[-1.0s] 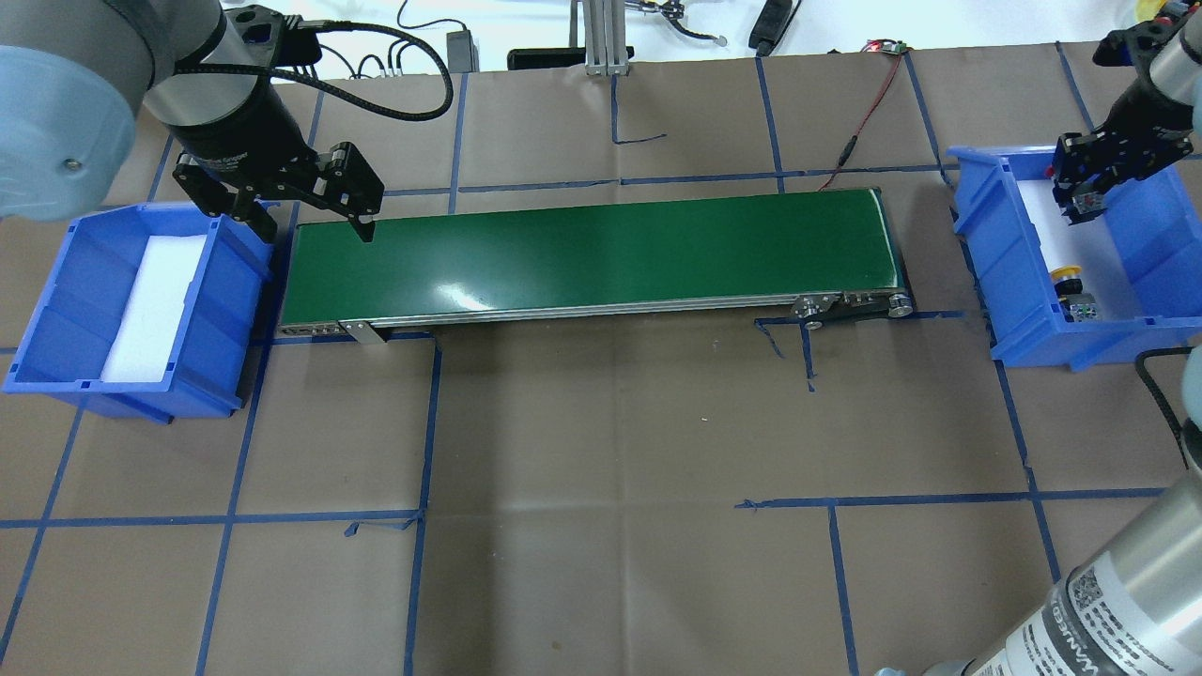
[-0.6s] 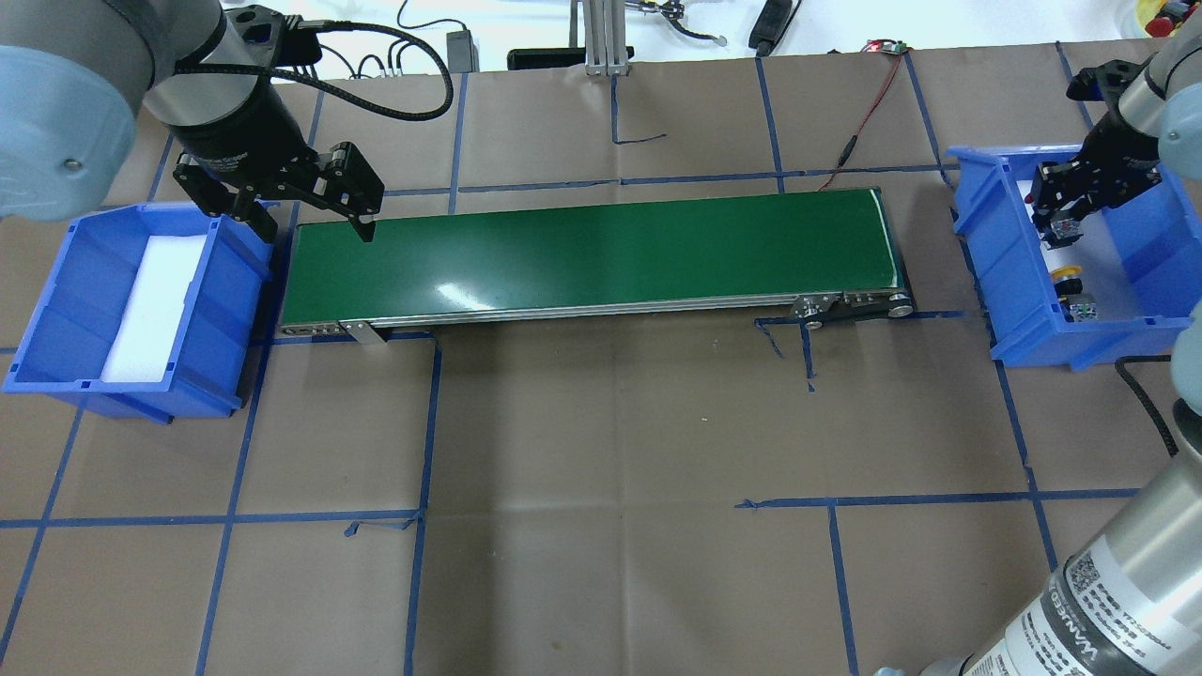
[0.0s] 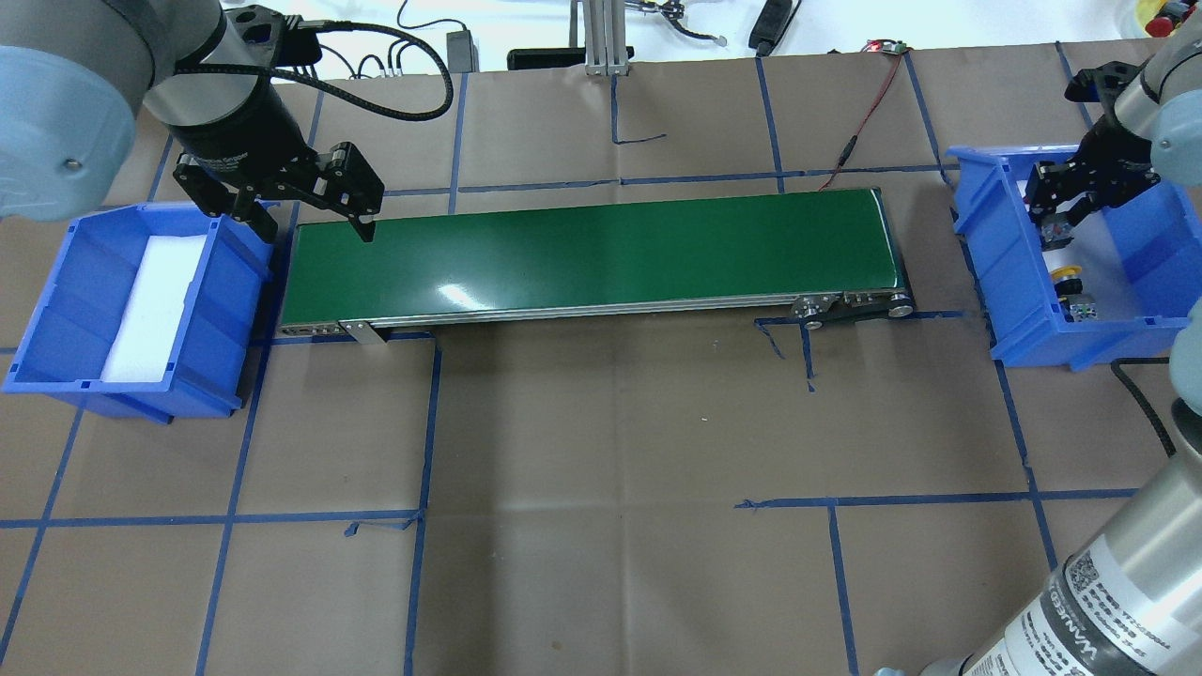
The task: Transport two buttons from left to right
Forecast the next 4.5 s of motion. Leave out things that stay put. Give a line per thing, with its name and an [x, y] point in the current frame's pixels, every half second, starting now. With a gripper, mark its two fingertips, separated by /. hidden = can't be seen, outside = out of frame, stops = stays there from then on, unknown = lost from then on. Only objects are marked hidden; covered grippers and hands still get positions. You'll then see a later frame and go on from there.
robot's right gripper: [1036, 218]/[1072, 219] [1031, 202]/[1100, 202] [1080, 140]/[1163, 137] [1021, 113]/[1112, 112] [846, 167]/[942, 170] [819, 230]/[916, 234] [820, 227]/[919, 231] [820, 208]/[920, 212] [818, 203]/[918, 207] [813, 204]/[911, 208]

